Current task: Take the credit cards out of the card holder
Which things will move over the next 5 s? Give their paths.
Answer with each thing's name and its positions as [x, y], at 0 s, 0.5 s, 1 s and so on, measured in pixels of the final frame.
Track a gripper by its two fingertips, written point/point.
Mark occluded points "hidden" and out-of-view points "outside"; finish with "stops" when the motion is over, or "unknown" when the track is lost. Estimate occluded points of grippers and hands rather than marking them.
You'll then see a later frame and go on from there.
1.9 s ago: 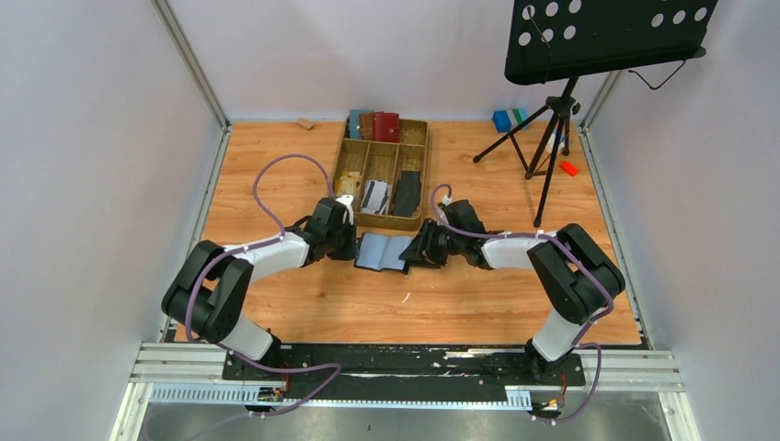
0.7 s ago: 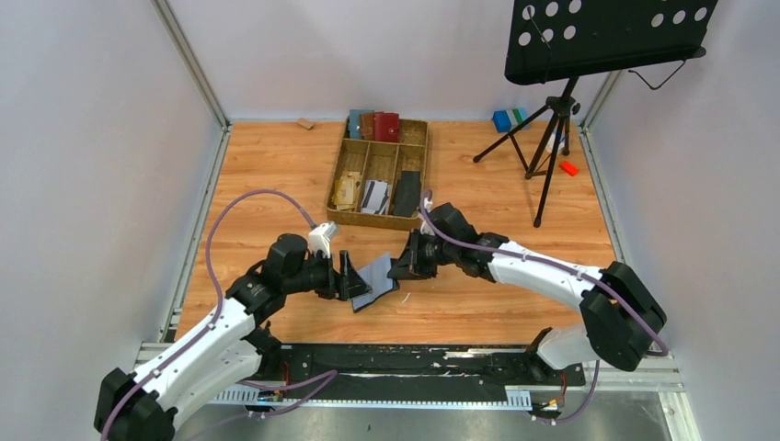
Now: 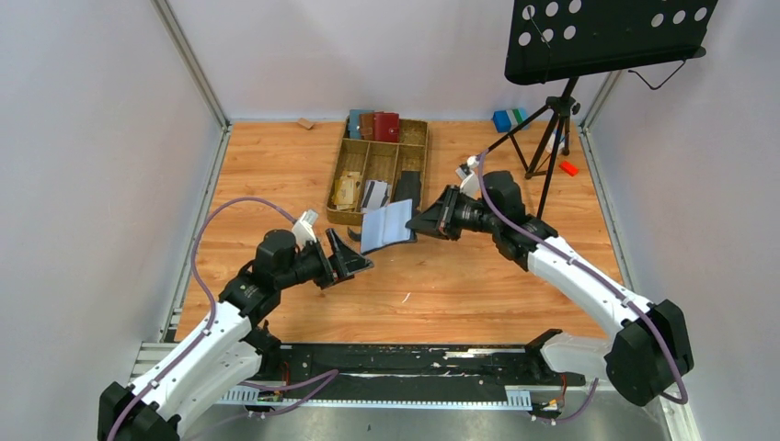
black card holder with blue sleeves: [388, 227] [385, 225] [382, 223] [377, 222] [376, 222] [374, 216] [376, 218] [393, 226] [396, 230] [399, 229] [404, 233]
robot's left gripper: [354, 273]/[371, 261] [366, 242]/[373, 226] [366, 237]/[366, 222] [367, 223]/[367, 223] [368, 223]/[368, 223] [374, 219]/[375, 218] [381, 223]/[382, 222] [386, 224]/[387, 224] [388, 233]/[389, 232] [395, 230]/[397, 230] [395, 235]/[397, 234]
robot's right gripper: [408, 225]/[408, 225] [410, 210]/[410, 210] [410, 221]/[410, 221] [407, 216]/[411, 224] [404, 220]/[405, 222] [395, 212]/[395, 213] [389, 218]/[390, 218] [387, 226]/[401, 230] [386, 226]/[404, 231] [386, 226]/[405, 231] [398, 232]/[410, 236]

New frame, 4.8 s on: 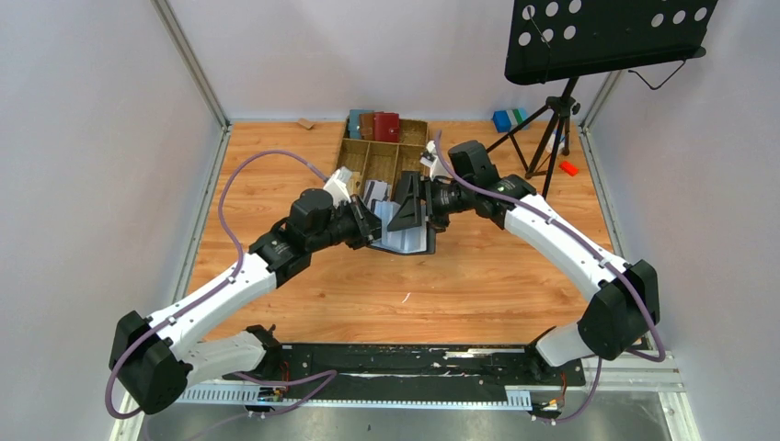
robot's left gripper: [395, 231]/[396, 230] [391, 232]/[392, 231] [394, 228]/[395, 227] [393, 230]/[394, 229] [391, 230]/[394, 227] [373, 236]/[382, 222] [383, 227]/[383, 227] [389, 226]/[389, 226] [392, 226]/[393, 226] stops
robot's right gripper: [392, 228]/[405, 231] [415, 226]/[426, 233] [412, 222]/[420, 228] [415, 223]/[417, 225] [420, 223]/[420, 223] [420, 219]/[420, 219] [419, 216]/[421, 219] [418, 214]/[420, 218] [418, 207]/[418, 209] [418, 213]/[420, 215] [416, 216]/[416, 216]

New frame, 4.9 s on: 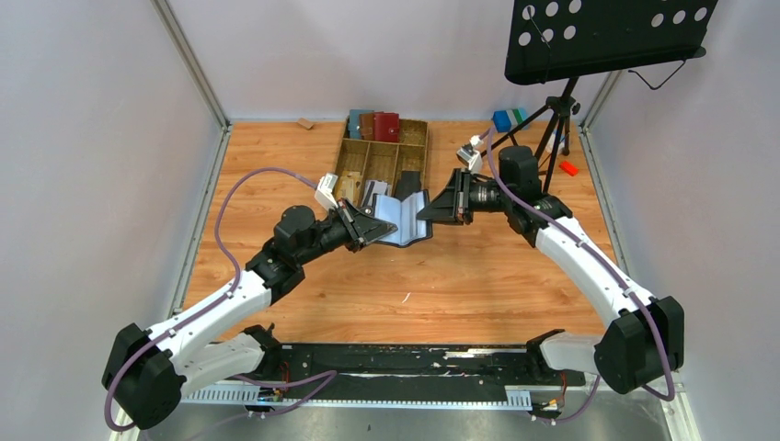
black card holder with blue sleeves: [402, 219] [407, 225] [407, 225] [406, 220] [405, 219] [407, 217] [407, 217] [410, 214] [415, 211] [416, 205] [412, 202]
first white credit card: hidden hidden [397, 220] [395, 216] [395, 216] [390, 216] [389, 215] [392, 212] [398, 208] [397, 202] [396, 200]
second white credit card: hidden hidden [418, 222] [420, 218] [418, 217] [418, 216] [418, 215] [421, 212] [426, 210] [427, 203] [424, 201]
robot's left gripper: [395, 227]/[395, 227] [398, 231]/[398, 231] [397, 232]/[397, 231] [393, 224]/[393, 224] [378, 227]/[380, 218] [382, 223]/[382, 222] [383, 220]/[383, 220] [385, 217]/[385, 217] [393, 212]/[393, 212] [392, 208]/[392, 208] [390, 208]/[389, 205]
robot's right gripper: [417, 216]/[418, 217] [415, 219]/[418, 222] [414, 219]/[423, 225] [419, 215]/[422, 218] [421, 215]/[421, 215] [421, 212]/[422, 213] [439, 193]/[448, 194] [424, 201]/[429, 203] [414, 209]/[418, 211] [411, 205]/[412, 206] [410, 202]/[410, 202]

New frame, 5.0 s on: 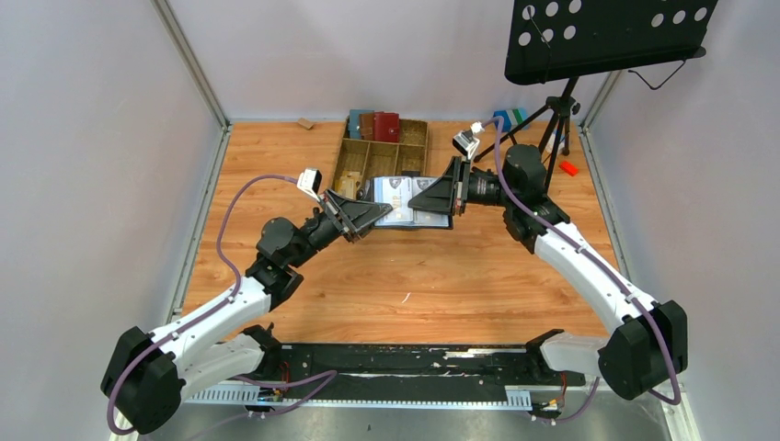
black card holder with blue sleeves: [412, 202] [407, 205] [401, 203] [381, 208] [365, 236] [346, 253] [329, 267] [328, 266] [364, 234] [392, 213] [393, 206]
first white credit card: [395, 200] [406, 200] [412, 201] [417, 201] [412, 189] [391, 184] [378, 192] [377, 196] [377, 196] hidden hidden
second white credit card: [424, 201] [422, 205] [416, 205] [396, 209] [379, 238] hidden hidden hidden [383, 234] [412, 216] [414, 206]
robot's left gripper: [390, 208]/[389, 205] [387, 206]/[387, 206] [382, 205]/[382, 205] [363, 212]/[363, 212] [355, 236]/[355, 236] [342, 259]/[342, 259] [324, 270]/[324, 270] [323, 269]/[323, 269] [353, 236]/[353, 236] [376, 215]/[376, 215] [368, 207]/[368, 207]
robot's right gripper: [410, 202]/[410, 202] [417, 203]/[417, 203] [422, 204]/[422, 204] [428, 205]/[428, 205] [422, 191]/[422, 191] [393, 180]/[393, 180] [384, 189]/[384, 189] [379, 177]/[389, 182] [410, 181]/[430, 186] [431, 219]/[443, 221] [429, 210]/[431, 215]

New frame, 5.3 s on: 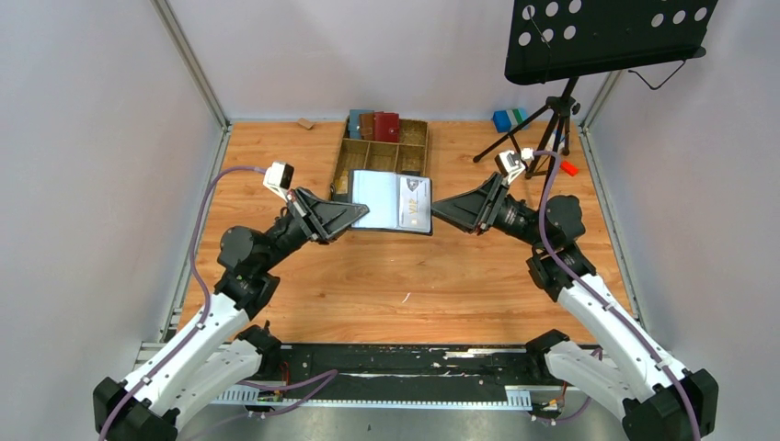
black card holder with blue sleeves: [391, 202] [393, 200] [396, 199] [398, 207] [397, 213] [393, 215] [390, 213] [391, 212] [388, 213] [396, 213] [419, 224]
second white credit card: [413, 202] [414, 198] [416, 197] [414, 205] [410, 209] [404, 208] [402, 207] [402, 206] [399, 207] [395, 209] [385, 218]
robot's left gripper: [366, 206]/[366, 206] [369, 202]/[369, 202] [369, 202]/[369, 202] [364, 221]/[364, 214] [355, 216]/[358, 214] [382, 210]/[385, 206] [387, 214]/[389, 210] [390, 210]/[390, 209] [395, 208]/[395, 208] [390, 209]/[390, 209] [378, 218]/[378, 218]
robot's right gripper: [432, 204]/[431, 207] [430, 198]/[428, 204] [428, 198]/[428, 200] [427, 201]/[427, 201] [424, 206]/[424, 206] [416, 205]/[417, 205] [415, 202]/[415, 202] [415, 201]/[415, 201] [411, 203]/[411, 203] [423, 203]/[423, 203] [434, 213]/[434, 214]

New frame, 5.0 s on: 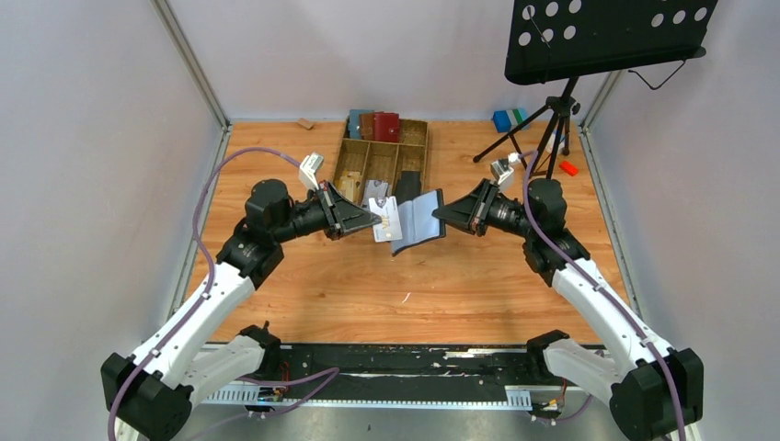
black card holder with blue sleeves: [418, 223] [432, 234] [446, 245] [452, 247] [433, 254] [427, 277] [418, 296] [414, 296] [408, 298] [404, 300] [402, 301]
second white credit card: [385, 219] [381, 197] [377, 179] [376, 188] [375, 195] stops
robot's left gripper: [379, 218]/[379, 218] [369, 207]/[369, 207] [375, 182]/[375, 182] [380, 180]/[380, 180] [367, 191]/[378, 192] [359, 202]/[374, 202] [366, 262]/[380, 262] [368, 297]/[381, 295] [378, 303]/[388, 300] [377, 306]/[380, 306] [374, 306]/[377, 305]
robot's right gripper: [433, 213]/[433, 213] [446, 237]/[446, 237] [459, 238]/[459, 238] [464, 238]/[465, 238] [445, 244]/[445, 244] [450, 269]/[451, 269] [439, 284]/[439, 284] [429, 278]/[429, 278] [413, 282]/[420, 279] [396, 300]/[404, 297] [397, 305]/[400, 305]

